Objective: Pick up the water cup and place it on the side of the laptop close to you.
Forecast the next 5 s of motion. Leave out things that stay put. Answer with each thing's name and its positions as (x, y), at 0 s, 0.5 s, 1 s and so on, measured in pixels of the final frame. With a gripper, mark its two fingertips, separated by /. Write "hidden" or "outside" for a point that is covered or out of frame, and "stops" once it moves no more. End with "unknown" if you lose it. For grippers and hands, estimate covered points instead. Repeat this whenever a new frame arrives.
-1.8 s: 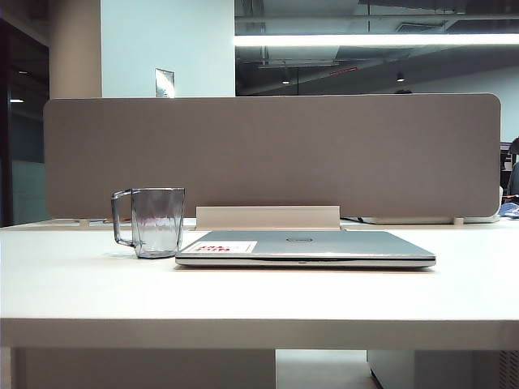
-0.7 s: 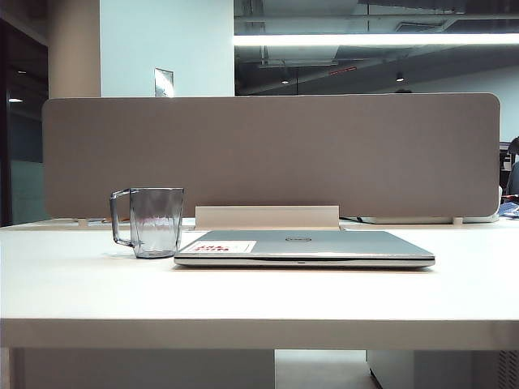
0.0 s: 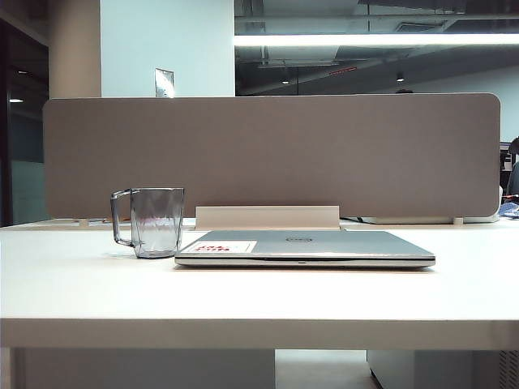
clear plastic cup with handle: (152, 222) (152, 222) (152, 222) (152, 222) (152, 222) (152, 222) (154, 222) (156, 223) (155, 210) (153, 166) (210, 150)
robot's left gripper: outside (23, 115)/(24, 115) (69, 183)/(81, 183) (94, 231)/(103, 231) (104, 224)/(115, 225) (108, 233)/(119, 234) (114, 222)/(125, 222) (125, 218)/(127, 218) (127, 211)/(128, 211) (116, 151)/(117, 151) (162, 140)/(163, 140)

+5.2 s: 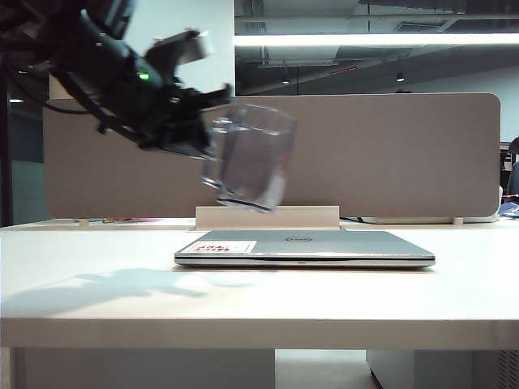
clear plastic cup with handle: (251, 156) (296, 184) (266, 208) (272, 227) (278, 238) stops
robot's left gripper: (210, 154)/(211, 154) (245, 177)/(246, 177) (211, 206)/(212, 205) (218, 223)/(219, 222) (224, 232)/(226, 231) (219, 232)/(233, 231) (208, 235)/(229, 236) (195, 190)/(201, 190) (183, 172)/(184, 172) (182, 182)/(183, 182) (164, 183)/(165, 183)
robot's right gripper: outside outside outside outside outside outside outside outside (505, 130)/(506, 131) (478, 102)/(479, 102) (480, 111)/(481, 112)

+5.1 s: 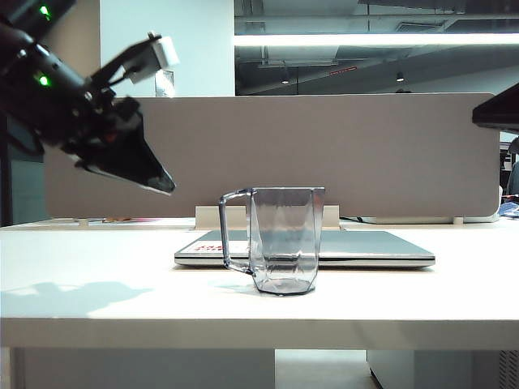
clear plastic cup with handle: (278, 240) (278, 240) (278, 240) (280, 240) (285, 241) (288, 241) (296, 242) (309, 243) stops
robot's left gripper: (170, 187)/(171, 187) (202, 222)/(202, 223) (227, 234)/(228, 234) (228, 247)/(229, 247) (235, 249)/(236, 249) (229, 260)/(229, 260) (248, 259)/(248, 258) (280, 263)/(280, 262) (303, 243)/(304, 243) (277, 261)/(278, 261) (240, 178)/(241, 178)
robot's right gripper: (481, 116)/(481, 116) (483, 135)/(483, 135) (486, 137)/(487, 137) (487, 137)/(487, 137) (491, 148)/(491, 148) (493, 149)/(493, 149) (493, 149)/(493, 149) (493, 149)/(493, 149) (493, 149)/(493, 149) (491, 160)/(492, 160) (483, 157)/(491, 161)

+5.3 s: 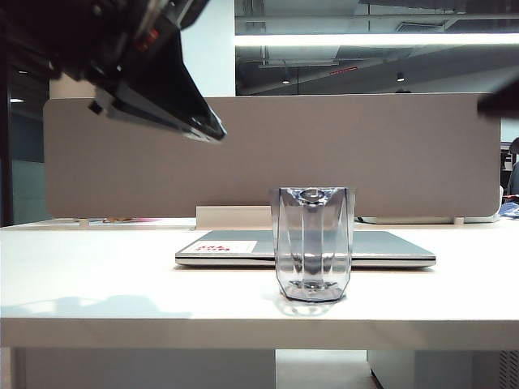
robot's left gripper: (219, 133)/(220, 133) (203, 134)/(204, 134) (184, 152)/(184, 152) (177, 158)/(178, 158) (175, 160)/(176, 160) (161, 173)/(161, 172) (139, 189)/(139, 189) stops
robot's right gripper: (484, 100)/(492, 104) (398, 138)/(398, 138) (326, 203)/(360, 209) (288, 231)/(324, 237) (279, 228)/(297, 233) (317, 289)/(350, 288) (312, 283)/(343, 283) (306, 243)/(336, 244) (295, 220)/(322, 224) (297, 217)/(315, 220) (300, 225)/(311, 226)

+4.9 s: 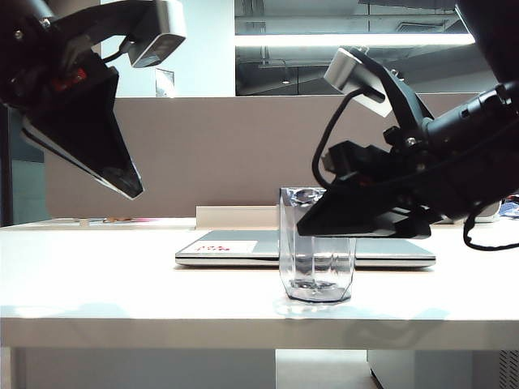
clear plastic cup with handle: (318, 244) (320, 242) (322, 240) (321, 234) (314, 221) (303, 232) (304, 235) (310, 237) stops
robot's left gripper: (138, 190)/(139, 190) (138, 190)/(139, 190) (138, 190)/(139, 190) (138, 190)/(139, 190) (138, 190)/(139, 190) (138, 190)/(139, 190) (138, 190)/(138, 190) (138, 190)/(138, 190) (138, 190)/(139, 190) (146, 184)/(146, 184) (204, 154)/(204, 154)
robot's right gripper: (299, 227)/(313, 228) (300, 209)/(301, 209) (318, 206)/(319, 206) (295, 207)/(297, 207) (292, 189)/(293, 189) (294, 199)/(295, 199) (289, 211)/(290, 211) (303, 225)/(303, 224) (313, 252)/(316, 251) (328, 252)/(334, 250) (351, 231)/(351, 231)

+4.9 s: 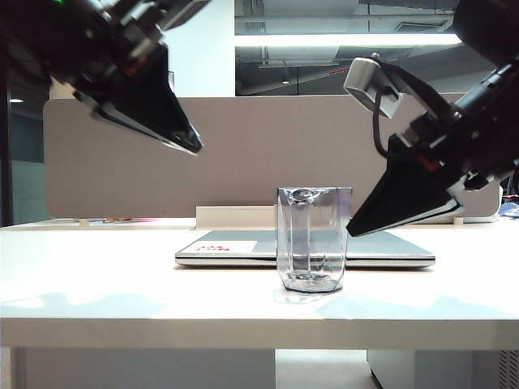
clear plastic cup with handle: (313, 239) (313, 239) (313, 239) (315, 240) (317, 240) (320, 240) (321, 240) (321, 240) (322, 240) (325, 239) (327, 238)
robot's left gripper: (197, 146)/(197, 146) (259, 237)/(259, 237) (281, 243)/(282, 243) (312, 232)/(313, 232) (330, 217)/(330, 217) (349, 200)/(350, 200) (335, 227)/(336, 227) (351, 267)/(352, 267) (370, 252)/(371, 252) (392, 245)/(393, 245) (365, 254)/(366, 254)
robot's right gripper: (349, 232)/(350, 232) (365, 250)/(365, 250) (368, 255)/(368, 255) (383, 269)/(383, 269) (398, 238)/(398, 238) (407, 244)/(408, 244) (407, 244)/(408, 244) (407, 243)/(407, 243) (407, 243)/(408, 243) (410, 245)/(410, 246) (410, 238)/(410, 238)

